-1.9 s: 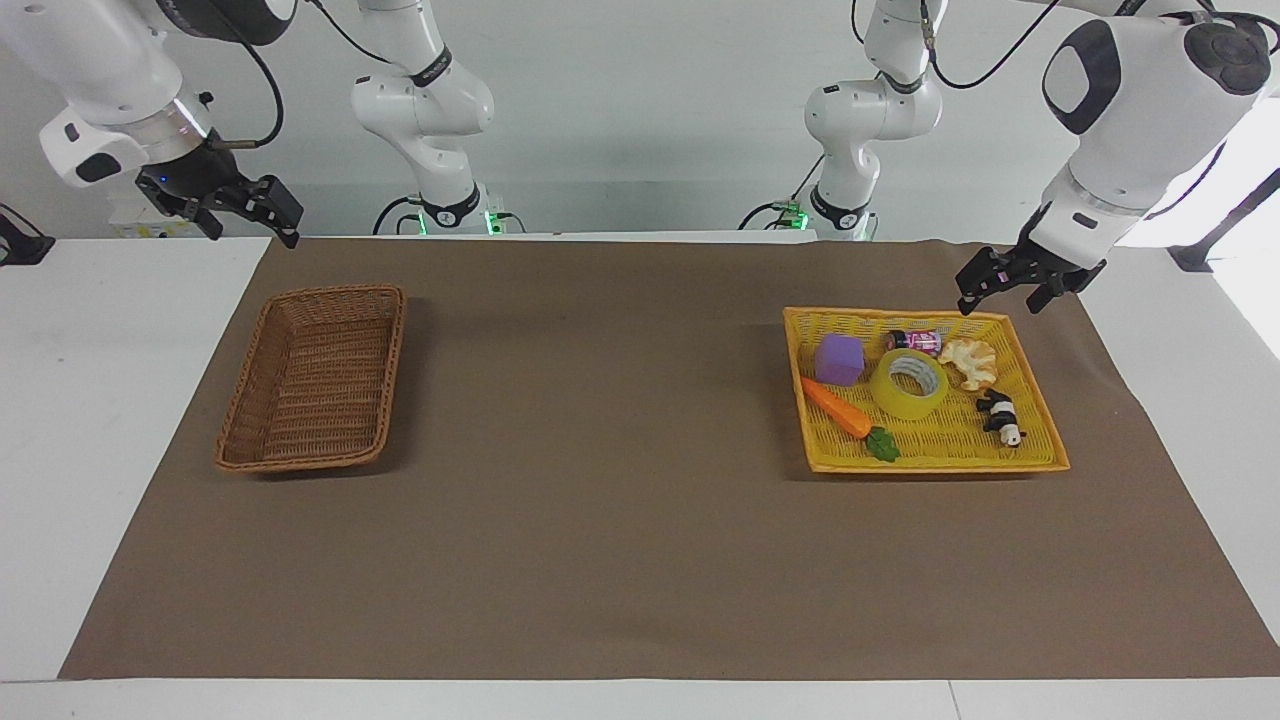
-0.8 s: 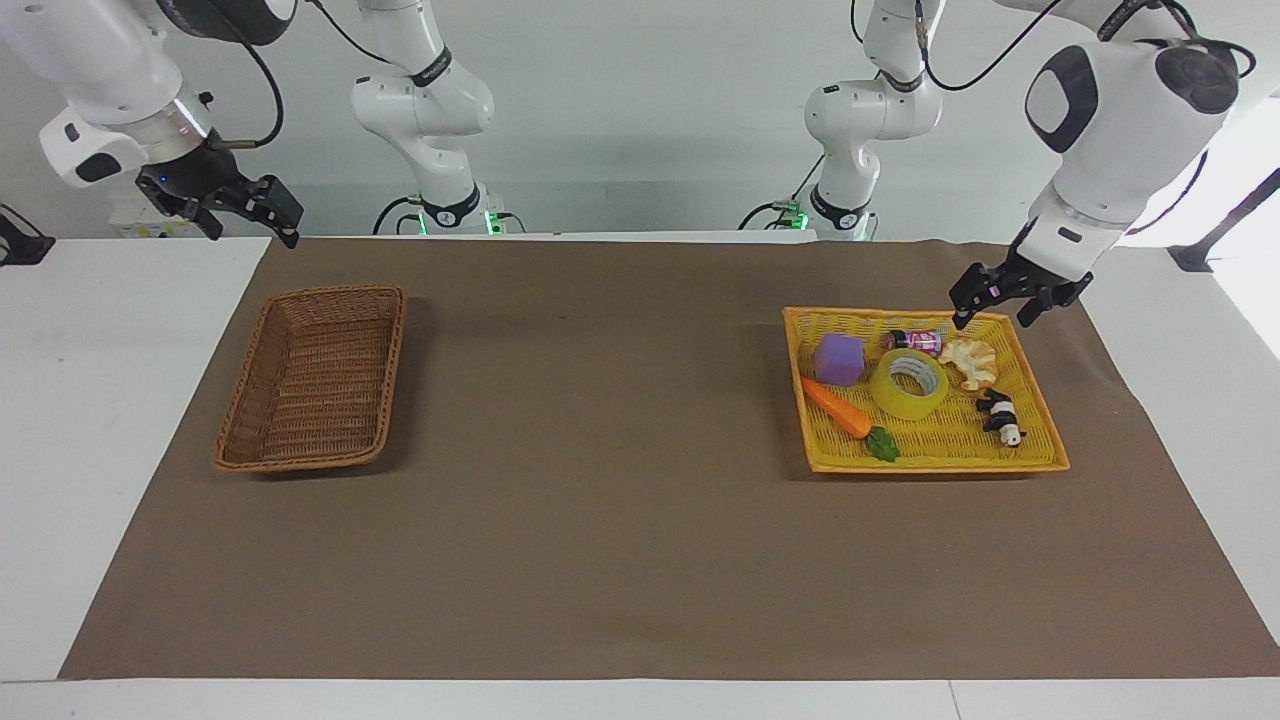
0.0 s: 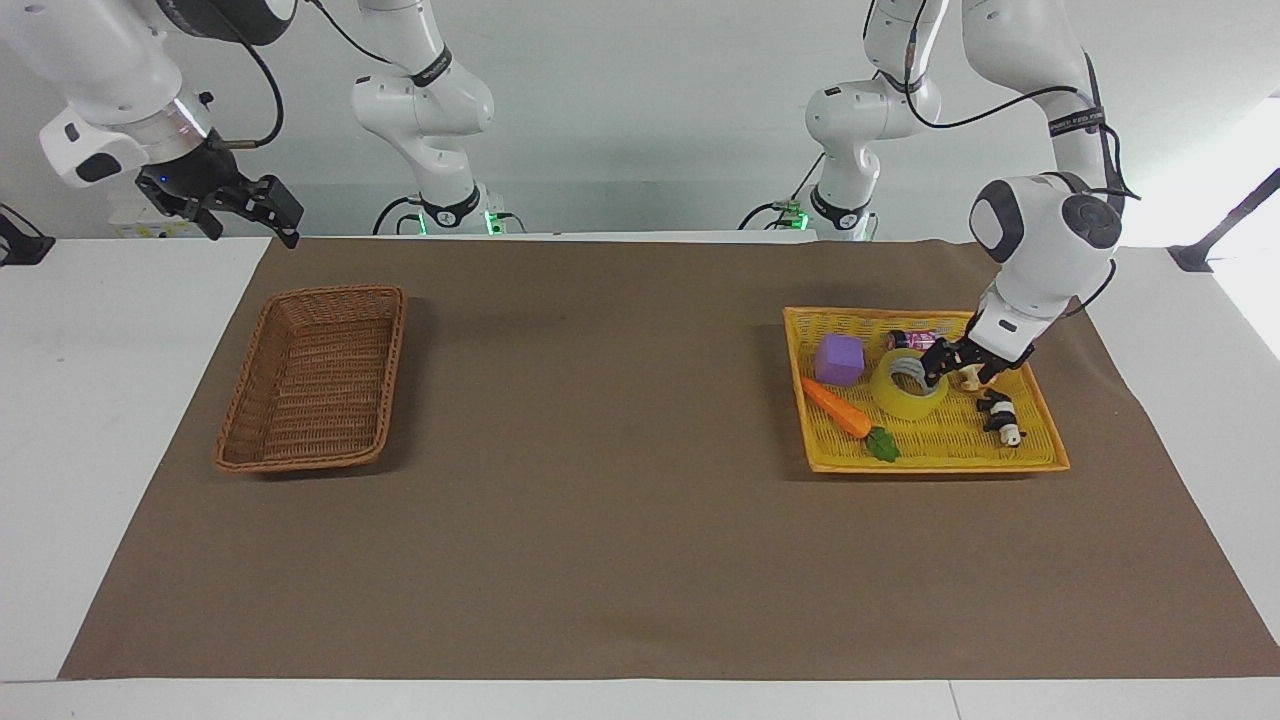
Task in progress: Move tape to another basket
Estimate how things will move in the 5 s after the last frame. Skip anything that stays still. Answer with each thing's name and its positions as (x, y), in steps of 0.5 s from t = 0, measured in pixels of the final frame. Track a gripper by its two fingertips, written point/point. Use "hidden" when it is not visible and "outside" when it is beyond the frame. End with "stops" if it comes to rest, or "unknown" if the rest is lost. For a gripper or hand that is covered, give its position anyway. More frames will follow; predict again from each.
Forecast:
yellow tape roll: (910, 384) (910, 384) (910, 384) (910, 384) (910, 384) (909, 370) (815, 359) (724, 350) (710, 346) stops
robot's left gripper: (932, 383)/(982, 380) (920, 386)/(968, 384) (915, 385)/(963, 383) (915, 391)/(949, 389) (924, 391)/(935, 390) (956, 377)/(968, 377) (828, 375)/(840, 376) (725, 363)/(737, 364) stops
robot's right gripper: (220, 234)/(291, 242) (220, 234)/(291, 242) (220, 234)/(291, 242) (220, 234)/(291, 242) (220, 234)/(291, 242) (220, 234)/(291, 242) (220, 234)/(291, 242) (220, 234)/(291, 241) (273, 242)/(339, 233) (383, 271)/(428, 239) (556, 319)/(587, 274)

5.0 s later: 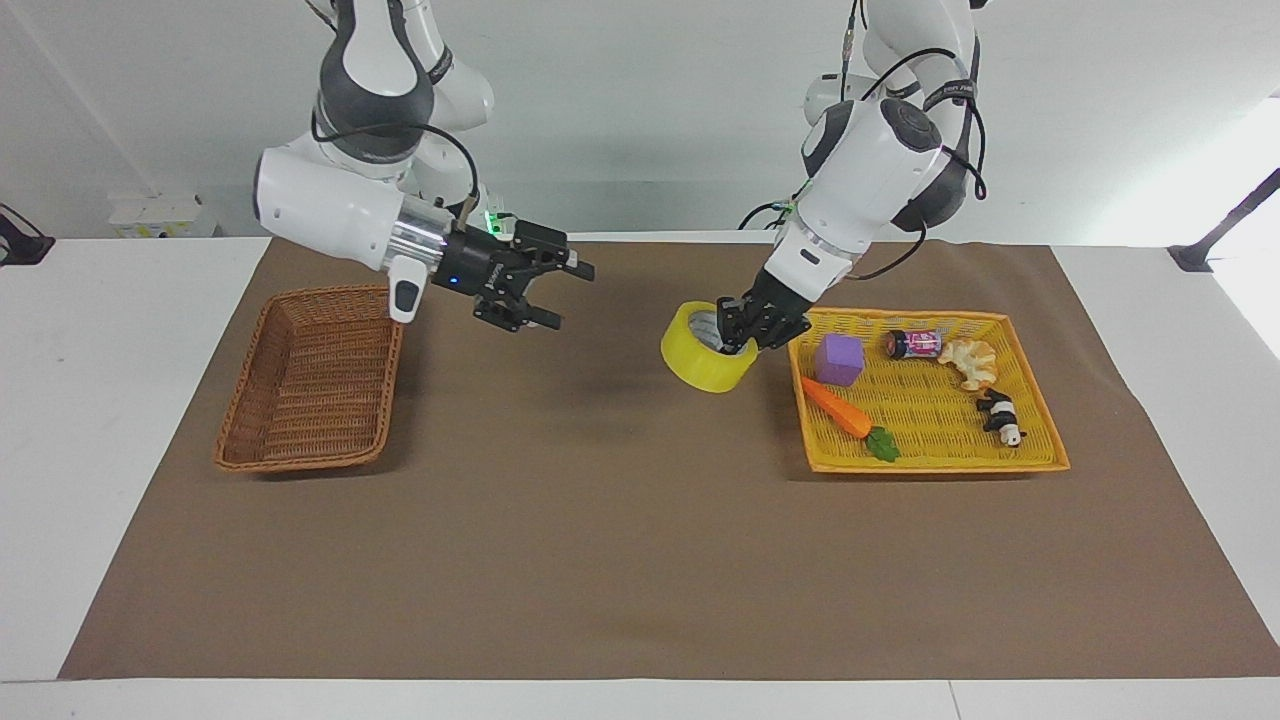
yellow tape roll: (710, 346) (708, 344) (710, 342) (712, 342) (712, 342) (712, 342) (712, 342) (716, 342) (716, 340) (630, 345) (425, 321)
robot's left gripper: (725, 362)/(737, 363) (724, 361)/(737, 362) (725, 358)/(737, 360) (727, 358)/(740, 359) (727, 357)/(740, 359) (728, 357)/(740, 359) (728, 357)/(740, 359) (732, 357)/(744, 358) (722, 352)/(754, 356) (820, 330)/(877, 333) (1007, 350)/(1063, 348)
robot's right gripper: (558, 320)/(590, 275) (625, 335)/(655, 288) (635, 345)/(665, 300) (654, 344)/(686, 300) (662, 345)/(694, 301) (669, 352)/(698, 313) (676, 349)/(699, 320) (685, 347)/(703, 325) (686, 346)/(704, 324) (614, 352)/(627, 330) (392, 327)/(394, 308)

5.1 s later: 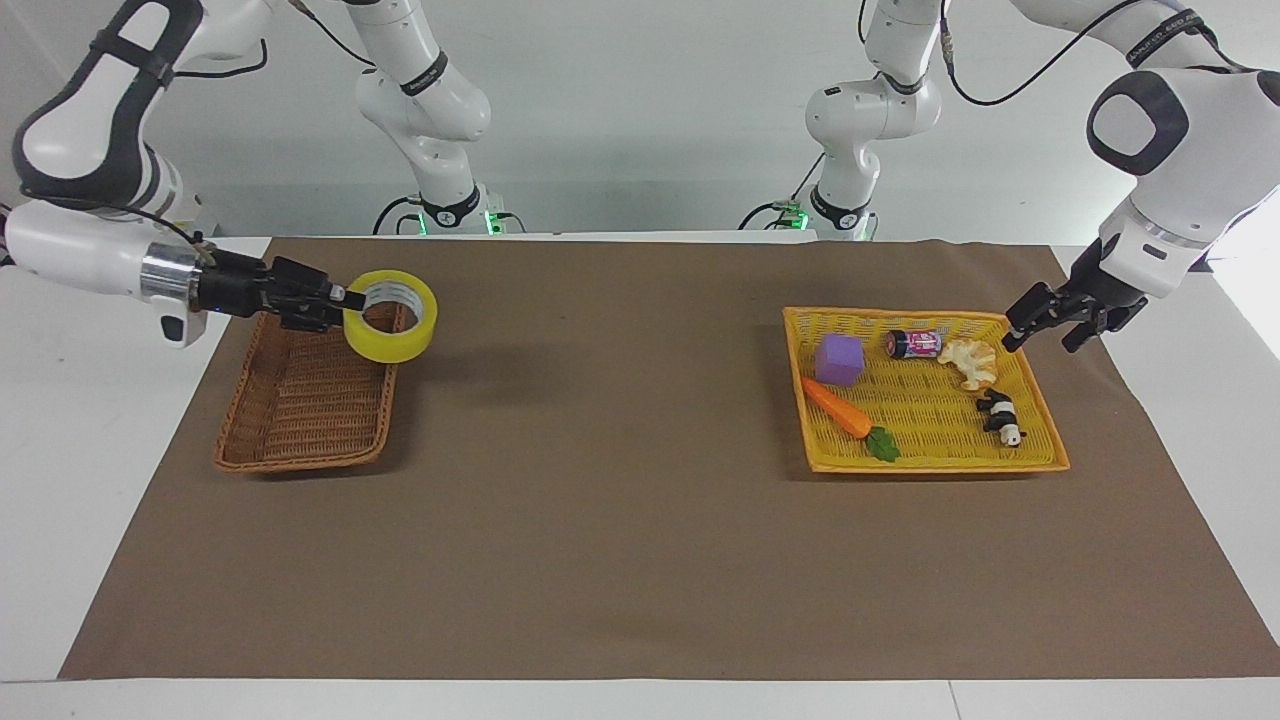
yellow tape roll: (390, 316) (352, 340) (342, 348) (340, 354) (336, 358) stops
robot's left gripper: (1011, 347)/(1067, 346) (1006, 339)/(1065, 340) (1013, 315)/(1077, 316) (999, 309)/(1066, 311) stops
robot's right gripper: (365, 321)/(365, 304) (311, 343)/(315, 327) (319, 354)/(325, 338) (317, 361)/(325, 345) (302, 365)/(318, 337) (271, 360)/(306, 324) (279, 331)/(331, 302) (256, 270)/(323, 262) (245, 271)/(317, 268) (231, 275)/(304, 273) (229, 273)/(303, 272)

